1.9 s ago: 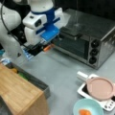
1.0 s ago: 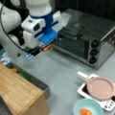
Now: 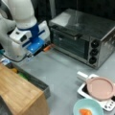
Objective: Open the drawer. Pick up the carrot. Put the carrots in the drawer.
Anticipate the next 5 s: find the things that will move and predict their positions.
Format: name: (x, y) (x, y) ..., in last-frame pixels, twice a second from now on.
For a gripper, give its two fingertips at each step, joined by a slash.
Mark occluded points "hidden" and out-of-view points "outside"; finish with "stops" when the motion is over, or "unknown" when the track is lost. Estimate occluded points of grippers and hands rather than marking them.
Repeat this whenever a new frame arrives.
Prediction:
gray drawer: (25, 84) (25, 84) (25, 84) (25, 84) (25, 84) (25, 84) (25, 84) (25, 84) (25, 84) (26, 83) (28, 82)
gripper: (31, 56)/(42, 47) (23, 61)/(34, 51) (24, 63)/(35, 53) (25, 66)/(37, 57) (26, 71)/(38, 61) (26, 73)/(38, 62) (27, 75)/(39, 65) (27, 76)/(39, 66) (29, 75)/(40, 65) (29, 75)/(40, 65) (31, 73)/(42, 63)

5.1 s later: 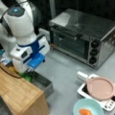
gray drawer: (28, 82) (30, 81) (31, 80) (32, 79) (33, 78) (34, 78) (34, 77) stops
gripper: (32, 72)/(43, 62) (34, 71)/(44, 61) (36, 69)/(46, 60) (38, 67)/(48, 58) (38, 67)/(48, 58) (39, 66)/(49, 57) (40, 65)/(50, 57) (39, 65)/(50, 56) (38, 61)/(49, 52) (41, 64)/(52, 55) (47, 71)/(58, 61)

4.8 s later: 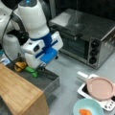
gripper: (44, 69)/(55, 59) (50, 73)/(61, 63) (53, 80)/(64, 69) (59, 84)/(70, 73) (61, 90)/(71, 78) (62, 93)/(73, 81) (67, 97)/(77, 85) (70, 100)/(80, 87) (75, 104)/(84, 91) (79, 109)/(88, 95) (80, 113)/(89, 99)

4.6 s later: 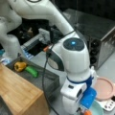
gripper: (79, 109)/(88, 96) (80, 113)/(90, 100) outside/(90, 105) outside/(90, 104) outside/(91, 104) outside/(90, 105) outside/(90, 105) outside/(90, 105) outside/(91, 106) outside/(91, 106) outside/(90, 107)

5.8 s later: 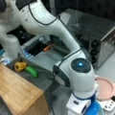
orange toy carrot: hidden hidden hidden hidden hidden hidden hidden (80, 84) (71, 76) (64, 72) (57, 70)
gripper: outside/(88, 111) outside/(88, 110) (84, 113)/(88, 109) (84, 113)/(88, 108) (84, 110)/(87, 105) (83, 105)/(87, 100) (81, 94)/(85, 88) (74, 83)/(78, 78) (64, 76)/(69, 71) (58, 72)/(63, 67) (53, 70)/(57, 66)

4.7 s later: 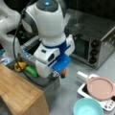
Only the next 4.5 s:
orange toy carrot: (62, 72) (54, 68) (51, 68) (48, 68) (45, 70) (42, 72) (40, 72) (39, 71) (38, 71) (34, 70)
gripper: (57, 72)/(61, 67) (49, 69)/(53, 64) (44, 68)/(48, 63) (42, 71)/(44, 66) (43, 72)/(43, 67) (43, 75)/(41, 71) (43, 76)/(39, 72) (42, 74)/(38, 71) (41, 74)/(36, 71) (37, 73)/(33, 71)

